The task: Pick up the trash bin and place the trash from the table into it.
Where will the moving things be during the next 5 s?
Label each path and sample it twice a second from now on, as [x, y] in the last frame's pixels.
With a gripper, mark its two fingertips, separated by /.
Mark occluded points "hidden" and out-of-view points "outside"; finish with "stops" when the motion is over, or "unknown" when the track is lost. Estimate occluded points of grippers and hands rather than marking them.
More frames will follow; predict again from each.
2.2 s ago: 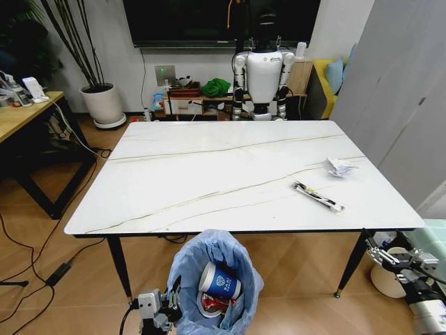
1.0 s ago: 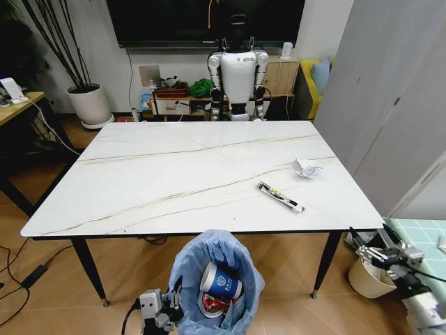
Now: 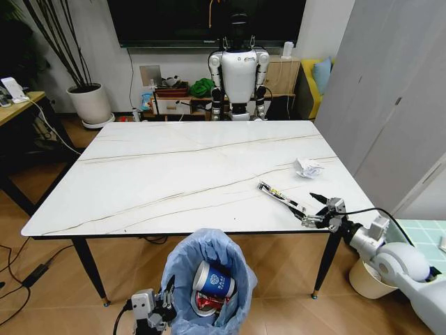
trash bin with blue liner: [209, 285] [210, 286] [209, 287] [209, 288] [209, 288] [210, 288] [211, 288] [211, 288] [213, 288] [215, 287] [219, 285]
long black and white snack wrapper: [281, 198] [281, 198] [281, 198] [281, 198] [281, 198] [285, 197] [281, 186] [259, 226] [248, 258] [250, 266] [250, 279]
robot's left gripper: [172, 278]/[172, 278] [174, 278]/[174, 278] [172, 280]/[172, 280] [171, 280]/[172, 280] [172, 280]/[172, 280] [172, 279]/[172, 279] [176, 280]/[176, 280] [174, 279]/[175, 279] [176, 280]/[176, 280] [179, 280]/[179, 280] [182, 279]/[182, 279]
robot's right gripper: [309, 194]/[291, 207] [311, 200]/[294, 212] [305, 201]/[290, 212] [304, 201]/[289, 212] [299, 203]/[291, 208] [297, 206]/[297, 206] [308, 186]/[308, 186] [286, 217]/[286, 217] [279, 254]/[279, 254] [273, 246]/[280, 262] [268, 218]/[276, 255]

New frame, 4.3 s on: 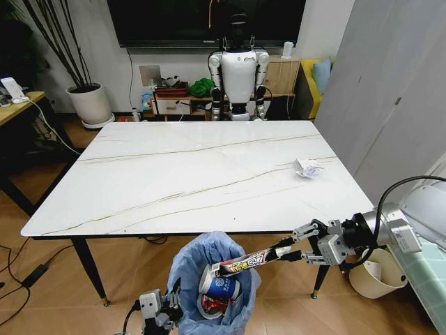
trash bin with blue liner: [214, 288] [217, 286] [221, 284] [223, 289] [221, 296] [219, 295] [217, 294] stops
long black and white snack wrapper: [249, 260] [250, 274] [251, 288] [252, 298] [250, 306] [248, 306] [247, 303] [247, 302] [245, 301] stops
robot's left gripper: [178, 280]/[178, 280] [180, 280]/[180, 280] [186, 277]/[186, 277] [187, 281]/[187, 281] [185, 289]/[185, 289] [182, 287]/[182, 287] [181, 287]/[181, 287] stops
robot's right gripper: [276, 251]/[279, 257] [270, 242]/[282, 271] [283, 181]/[278, 215] [314, 166]/[299, 186] [334, 164]/[317, 180] [322, 157]/[307, 173] [319, 163]/[306, 180] [319, 162]/[307, 179] [316, 163]/[304, 179] [310, 164]/[303, 174] [308, 170]/[308, 171]

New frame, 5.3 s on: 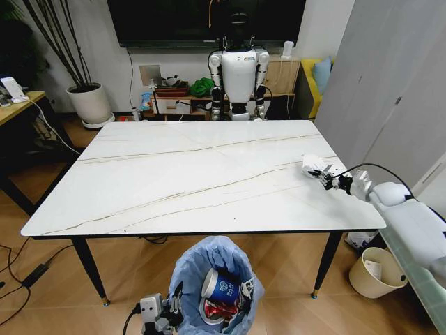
trash bin with blue liner: [215, 291] [221, 293] [215, 289] [216, 288] [218, 288] [221, 289] [225, 289] [226, 290] [221, 291] [213, 289] [207, 288]
long black and white snack wrapper: [244, 298] [249, 301] [243, 296] [245, 296] [248, 296] [251, 296] [254, 294] [255, 294] [249, 295] [241, 293] [235, 292]
crumpled white paper: [314, 166] [313, 143] [275, 160] [254, 201] [239, 246] [232, 274] [230, 291] [228, 305] [221, 306] [213, 304] [207, 303]
robot's left gripper: [179, 284]/[180, 284] [184, 285]/[184, 285] [178, 281]/[178, 281] [179, 280]/[179, 280] [183, 281]/[183, 281] [187, 280]/[188, 280] [191, 280]/[191, 280] [192, 280]/[192, 280] [185, 283]/[185, 283] [177, 281]/[177, 281] [171, 280]/[172, 280]
robot's right gripper: [308, 172]/[308, 172] [318, 158]/[318, 158] [280, 167]/[280, 167] [254, 239]/[254, 240] [249, 278]/[249, 278] [244, 285]/[244, 285] [243, 274]/[247, 293] [246, 252]/[254, 296] [290, 175]/[280, 204] [367, 168]/[346, 180] [409, 192]/[382, 201]

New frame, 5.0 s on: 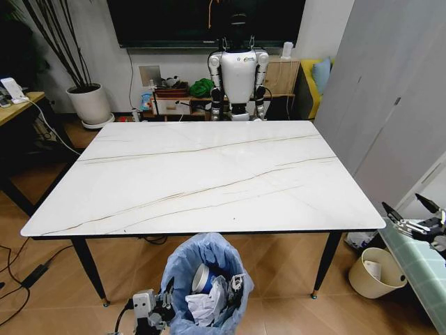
trash bin with blue liner: [207, 288] [197, 295] [164, 292] [160, 290] [164, 290] [166, 289] [164, 288] [165, 288] [168, 289] [171, 290] [170, 292]
long black and white snack wrapper: [235, 292] [224, 301] [192, 296] [188, 291] [192, 292] [194, 291] [191, 290] [193, 290] [196, 290] stops
crumpled white paper: [207, 303] [197, 310] [166, 307] [162, 305] [167, 305] [169, 304] [166, 301] [168, 301] [172, 302] [175, 305] [174, 306]
robot's left gripper: [171, 280]/[172, 280] [163, 285]/[164, 285] [131, 286]/[131, 286] [125, 284]/[126, 284] [129, 285]/[129, 285] [132, 283]/[132, 283] [129, 280]/[129, 280] [130, 280]/[130, 280] [135, 283]/[135, 283] [138, 284]/[138, 284] [137, 287]/[137, 287]
robot's right gripper: [409, 192]/[382, 201] [424, 232]/[393, 235] [403, 240]/[373, 244] [395, 247]/[366, 250] [412, 248]/[380, 250] stops

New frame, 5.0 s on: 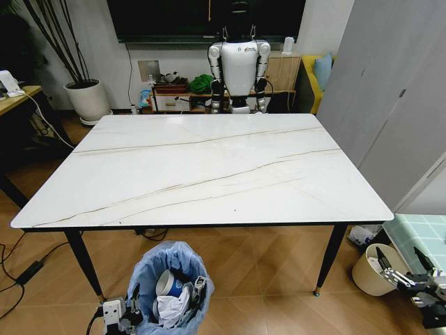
long black and white snack wrapper: [198, 292] [197, 290] [195, 289] [191, 285] [188, 284] [186, 283] [188, 283] [191, 284] stops

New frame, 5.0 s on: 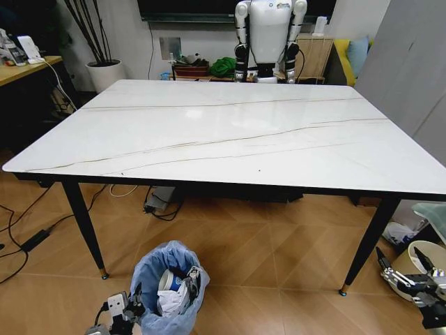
trash bin with blue liner: [169, 289] [171, 290] [174, 290] [175, 290] [176, 291] [176, 292] [176, 291] [176, 290] [176, 290] stops
crumpled white paper: [173, 299] [175, 300] [177, 300] [178, 301] [179, 301] [179, 302] [179, 301] [180, 300] [180, 300] [180, 299] [183, 295]
robot's left gripper: [139, 285]/[139, 285] [141, 286]/[141, 286] [144, 285]/[144, 285] [145, 287]/[145, 287] [146, 286]/[146, 286] [146, 286]/[146, 286] [146, 286]/[146, 286] [147, 286]/[147, 286] [146, 285]/[146, 285] [146, 285]/[146, 285] [149, 282]/[149, 282]

